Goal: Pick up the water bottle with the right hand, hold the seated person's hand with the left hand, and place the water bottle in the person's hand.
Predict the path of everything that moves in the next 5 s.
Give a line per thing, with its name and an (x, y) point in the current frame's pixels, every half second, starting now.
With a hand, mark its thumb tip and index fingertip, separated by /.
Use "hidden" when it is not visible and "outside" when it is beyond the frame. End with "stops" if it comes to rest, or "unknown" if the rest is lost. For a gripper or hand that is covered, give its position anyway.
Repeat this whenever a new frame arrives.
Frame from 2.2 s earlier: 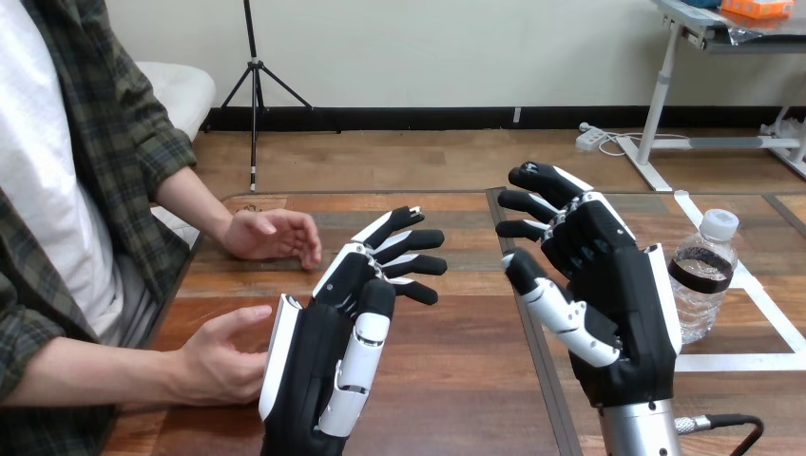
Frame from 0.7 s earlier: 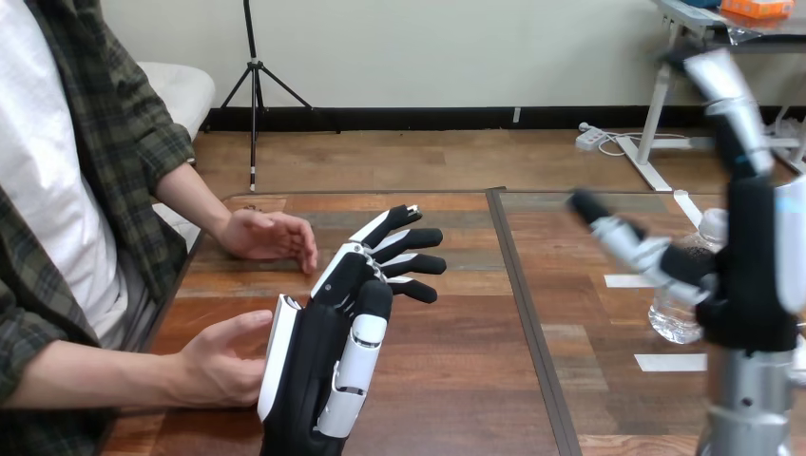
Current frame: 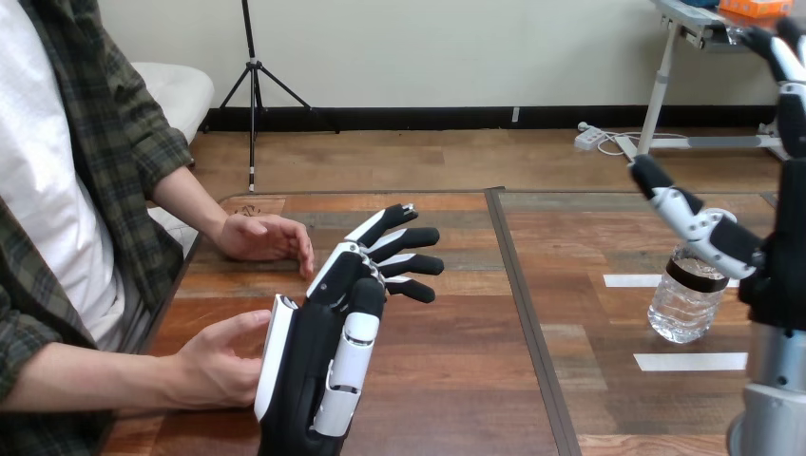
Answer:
left robot hand: (369, 285)/(411, 210) (363, 282)/(407, 205) (360, 278)/(407, 202) stops
right robot hand: (636, 163)/(740, 33) (654, 161)/(756, 48) (662, 159)/(761, 64) (650, 166)/(743, 78) (637, 175)/(727, 90) (625, 187)/(717, 105) (622, 196)/(712, 119) (624, 195)/(712, 122) (627, 193)/(715, 122) stops
person's left hand: (264, 231)/(310, 270) (261, 232)/(308, 271) (256, 236)/(304, 273) (256, 236)/(303, 275) (257, 237)/(303, 276) (258, 239)/(303, 276) (257, 241)/(302, 277) (258, 243)/(301, 277) stops

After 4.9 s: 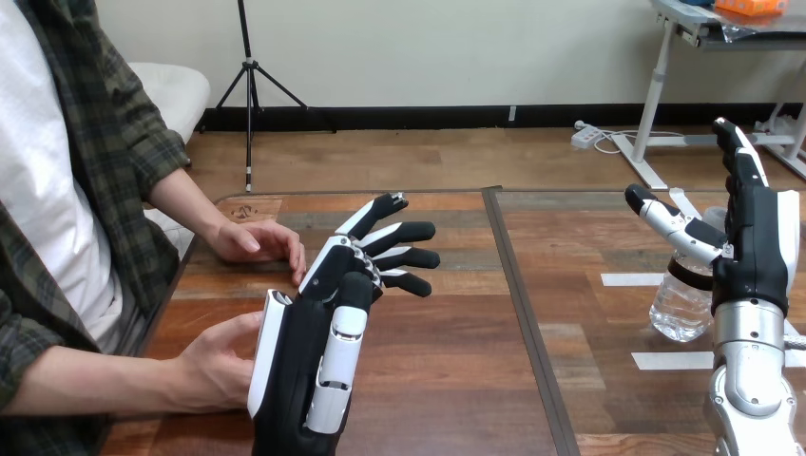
clear water bottle with black band: (695, 277) (693, 277) (684, 277) (671, 278) stops
right robot hand: (631, 191)/(719, 122) (630, 191)/(714, 122) (618, 194)/(699, 123) (600, 198)/(675, 123) (575, 212)/(648, 136) (551, 227)/(620, 150) (533, 237)/(599, 158) (540, 232)/(604, 148) (553, 213)/(614, 127) (571, 185)/(642, 92) (589, 165)/(660, 71)

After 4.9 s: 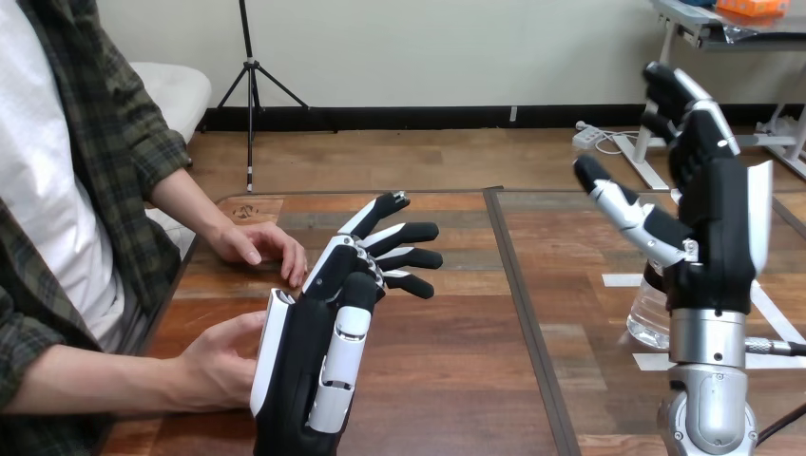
right robot hand: (582, 165)/(651, 69) (618, 164)/(694, 80) (640, 179)/(724, 107) (643, 202)/(726, 137) (637, 210)/(719, 150) (635, 211)/(718, 152) (627, 224)/(704, 168) (625, 233)/(693, 182) (620, 244)/(685, 195) (611, 255)/(673, 212) (606, 262)/(669, 225)

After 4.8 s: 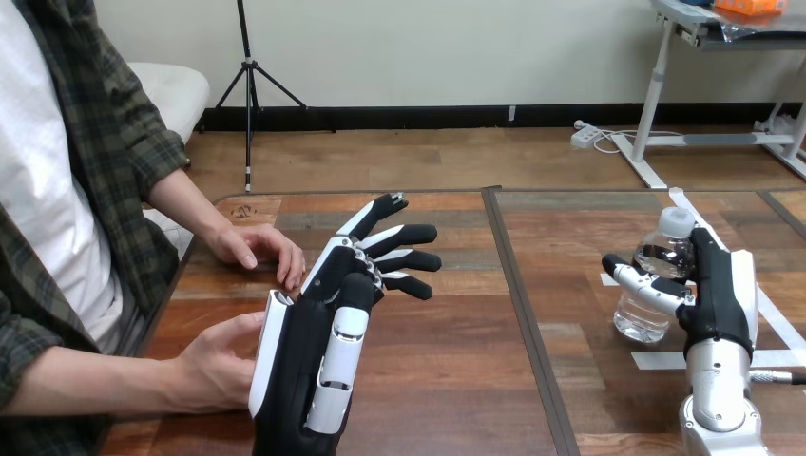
clear water bottle with black band: (656, 276) (653, 275) (651, 275) (651, 275) (651, 275) (641, 273) (625, 272) (612, 271) (610, 272) stops
left robot hand: (358, 278)/(403, 200) (359, 279)/(404, 200) (359, 280)/(404, 200) (358, 280)/(404, 200) (358, 280)/(402, 200) (355, 280)/(398, 200) (350, 281)/(392, 202) (346, 282)/(388, 203) stops
right robot hand: (607, 260)/(670, 223) (605, 265)/(667, 229) (604, 268)/(664, 234) (607, 265)/(662, 236) (608, 257)/(662, 236) (607, 241)/(660, 224) (597, 236)/(645, 224) (587, 233)/(633, 225) (583, 231)/(622, 229) (577, 230)/(608, 233) (565, 234)/(600, 234)
person's left hand: (252, 266)/(295, 285) (252, 266)/(295, 285) (253, 267)/(295, 285) (255, 267)/(297, 284) (261, 254)/(304, 276) (266, 237)/(310, 261) (274, 226)/(315, 247) (284, 214)/(322, 233) (292, 206)/(328, 225) (294, 206)/(329, 223) (283, 214)/(322, 236)
person's right hand: (262, 320)/(286, 365) (262, 319)/(286, 365) (262, 316)/(286, 365) (260, 313)/(285, 365) (259, 312)/(285, 365) (256, 312)/(285, 364) (261, 307)/(290, 355) (269, 301)/(298, 345) (274, 304)/(302, 346) (271, 319)/(299, 354) (268, 325)/(294, 357)

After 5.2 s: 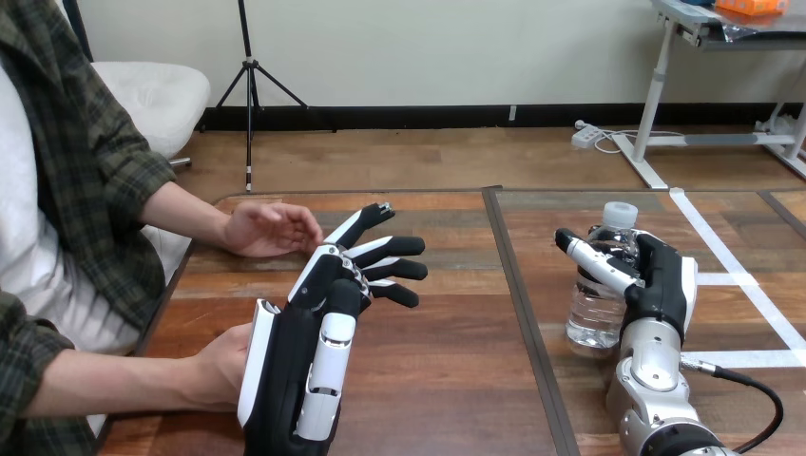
clear water bottle with black band: (604, 276) (604, 276) (606, 280) (608, 281) (604, 280) (596, 278) (588, 277) (576, 275) stops
right robot hand: (560, 236)/(597, 234) (559, 237)/(593, 233) (560, 228)/(593, 217) (561, 214)/(594, 201) (554, 212)/(588, 192) (541, 220)/(578, 188) (528, 227)/(567, 183) (517, 247)/(567, 188) (517, 262)/(580, 196) (519, 266)/(580, 205) (523, 263)/(578, 209)
person's left hand: (278, 218)/(320, 241) (282, 227)/(309, 246) (285, 228)/(305, 246) (286, 229)/(305, 246) (287, 230)/(305, 246) (286, 232)/(304, 246) (285, 234)/(304, 247) stops

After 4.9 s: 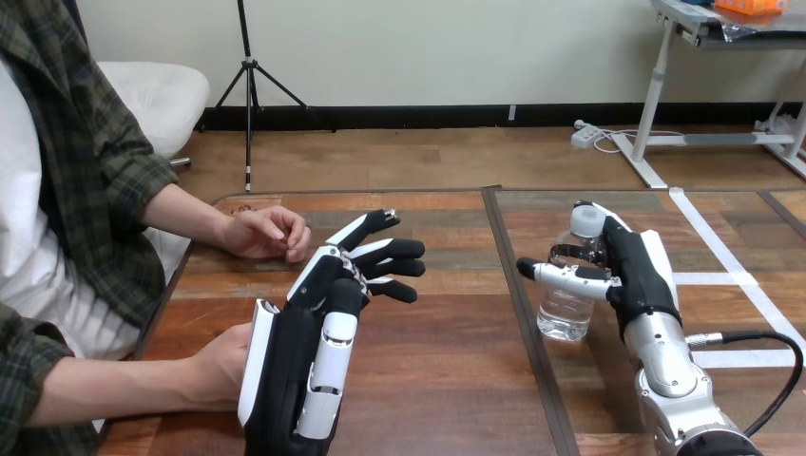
left robot hand: (345, 283)/(395, 217) (348, 286)/(397, 218) (346, 286)/(396, 219) (342, 286)/(397, 223) (336, 284)/(396, 229) (334, 283)/(397, 233) (334, 281)/(397, 235) stops
right robot hand: (521, 265)/(578, 207) (531, 254)/(576, 217) (534, 252)/(569, 228) (534, 249)/(565, 233) (535, 249)/(565, 234) (535, 249)/(565, 234) (534, 250)/(564, 234) (533, 251)/(563, 233) (534, 247)/(565, 227) (535, 228)/(567, 208) (540, 217)/(572, 196)

